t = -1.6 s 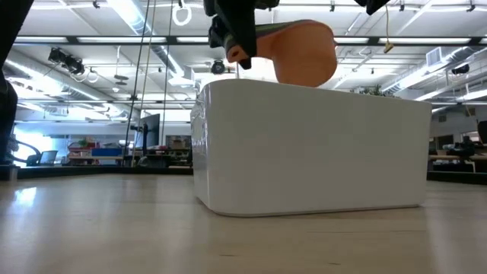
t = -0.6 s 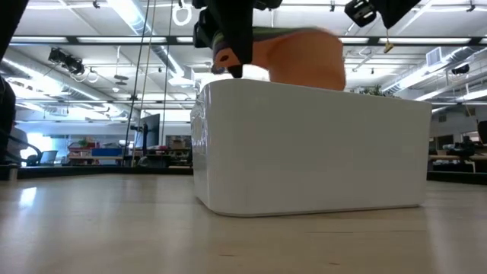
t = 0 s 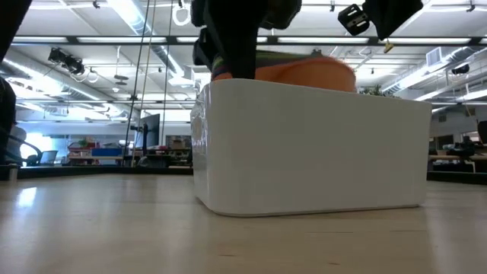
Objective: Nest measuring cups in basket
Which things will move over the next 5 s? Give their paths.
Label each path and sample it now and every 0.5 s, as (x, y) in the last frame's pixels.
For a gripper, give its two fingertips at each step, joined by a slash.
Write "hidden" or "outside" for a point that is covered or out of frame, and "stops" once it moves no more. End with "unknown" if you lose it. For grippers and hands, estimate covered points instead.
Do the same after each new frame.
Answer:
robot's left gripper: (235, 101)/(242, 91) (235, 151)/(241, 149) (236, 160)/(243, 158) (235, 159)/(244, 152) (247, 158)/(255, 150) (238, 157)/(245, 149) (239, 159)/(250, 146) (220, 147)/(231, 123) (199, 83)/(205, 59) (154, 70)/(151, 65) (152, 12)/(151, 11)
robot's right gripper: (388, 32)/(385, 33) (386, 31)/(383, 32) (384, 31)/(381, 32) (384, 31)/(381, 32) (384, 31)/(381, 33) (384, 31)/(381, 33) (384, 31)/(381, 33) (384, 32)/(381, 33) (379, 30)/(377, 32) (399, 76)/(396, 78) (402, 124)/(400, 125)

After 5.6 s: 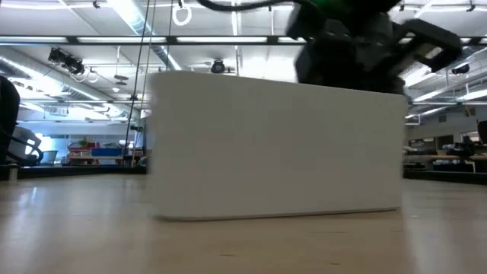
white plastic basket: (275, 146) (134, 141) (31, 138) (2, 138) (0, 140) (0, 140) (0, 140) (0, 140) (0, 142) hidden hidden
robot's left gripper: outside outside outside outside outside outside (132, 25)/(132, 25) (56, 114)/(56, 114) outside outside outside
robot's right gripper: (369, 161)/(366, 163) (247, 135)/(245, 138) (119, 129)/(119, 132) (1, 88)/(3, 93) (115, 74)/(114, 79) outside outside outside outside outside outside

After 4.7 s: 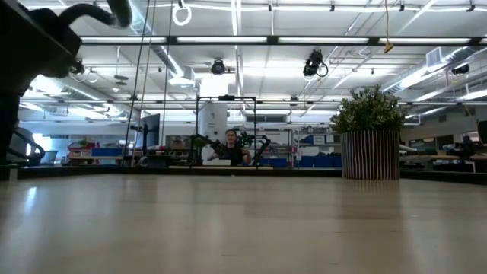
robot's left gripper: outside outside outside outside outside outside outside outside outside (70, 2)/(69, 1) (68, 47)/(67, 47)
robot's right gripper: outside outside outside outside outside outside outside outside (420, 4)/(417, 6) (419, 20)/(416, 22) (424, 25)/(420, 27)

